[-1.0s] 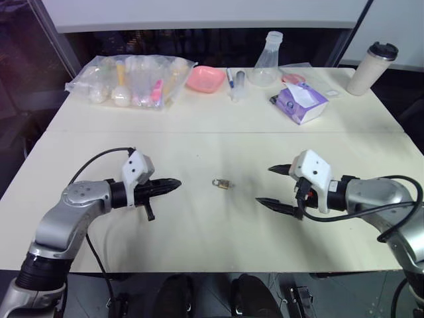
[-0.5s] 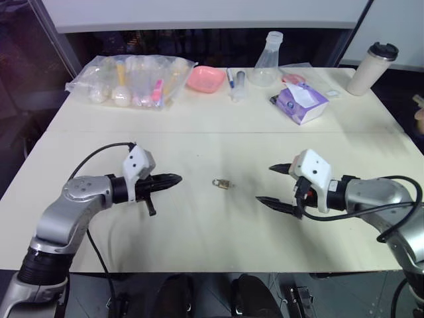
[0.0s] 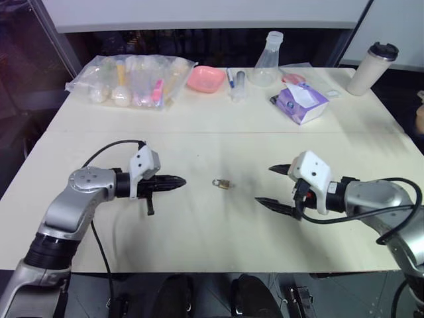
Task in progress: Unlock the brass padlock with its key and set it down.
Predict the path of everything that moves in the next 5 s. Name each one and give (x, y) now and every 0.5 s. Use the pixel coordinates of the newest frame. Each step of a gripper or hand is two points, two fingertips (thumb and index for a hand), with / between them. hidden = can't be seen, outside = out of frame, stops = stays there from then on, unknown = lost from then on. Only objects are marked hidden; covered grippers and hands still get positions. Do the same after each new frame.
brass padlock: (221, 184) (223, 184) (225, 184) (224, 184) (216, 174) (206, 156) (207, 161) (209, 164) (211, 166) (210, 169) (207, 170)
small silver key: (231, 185) (234, 185) (235, 186) (234, 186) (228, 176) (217, 156) (218, 162) (220, 165) (221, 167) (221, 171) (218, 173)
left gripper: (186, 181)/(186, 183) (205, 166)/(207, 193) (223, 174)/(221, 199) (228, 179)/(228, 192) (224, 172)/(225, 181) (214, 154)/(215, 162) (215, 160)/(215, 168) (216, 162)/(216, 170) (218, 162)/(218, 172) (218, 166)/(217, 176) (215, 167)/(213, 178)
right gripper: (268, 169)/(254, 197) (270, 172)/(255, 201) (276, 173)/(259, 202) (274, 172)/(256, 201) (258, 162)/(244, 191) (226, 141)/(223, 171) (216, 154)/(217, 163) (217, 162)/(218, 165) (219, 163)/(220, 166) (212, 153)/(218, 174) (209, 152)/(215, 174)
human hand: (422, 107)/(417, 113) (421, 99)/(415, 104) outside (423, 100)/(419, 105) (422, 99)/(417, 104) (421, 97)/(416, 101) (421, 96)/(415, 101) (419, 96)/(413, 102) (419, 93)/(413, 99) (423, 103)/(418, 108) (423, 99)/(418, 103)

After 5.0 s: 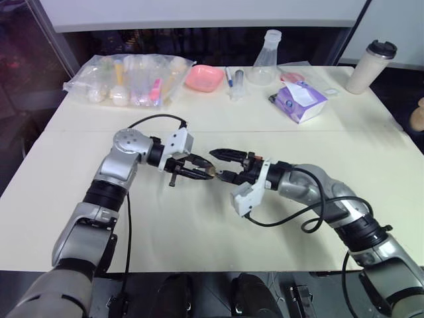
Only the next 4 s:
small silver key: (218, 173) (218, 173) (217, 173) (217, 173) (217, 170) (213, 169) (217, 166) stops
left gripper: (215, 167)/(213, 178) (214, 167)/(213, 178) (214, 166)/(213, 178) (214, 167)/(213, 178) (214, 162)/(214, 174) (215, 153)/(213, 183) (200, 144)/(201, 172) (203, 163)/(203, 166) (205, 163)/(204, 166)
right gripper: (209, 152)/(215, 174) (207, 155)/(214, 175) (205, 157)/(213, 175) (204, 156)/(213, 175) (206, 164)/(210, 170) (203, 165)/(207, 171) (208, 162)/(211, 168) stops

